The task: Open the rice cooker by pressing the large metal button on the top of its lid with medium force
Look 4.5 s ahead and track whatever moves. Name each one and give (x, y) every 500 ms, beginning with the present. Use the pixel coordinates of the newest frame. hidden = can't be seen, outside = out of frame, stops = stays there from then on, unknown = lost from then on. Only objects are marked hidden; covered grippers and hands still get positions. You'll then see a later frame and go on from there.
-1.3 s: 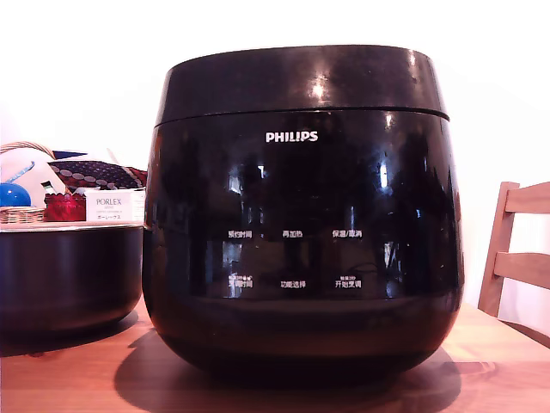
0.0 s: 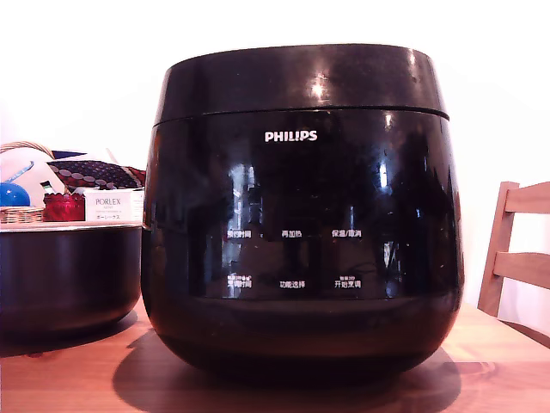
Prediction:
black rice cooker lid: (302, 83) (302, 83) (302, 83) (302, 83) (302, 83) (302, 83) (302, 83) (301, 60) (300, 41) (303, 52)

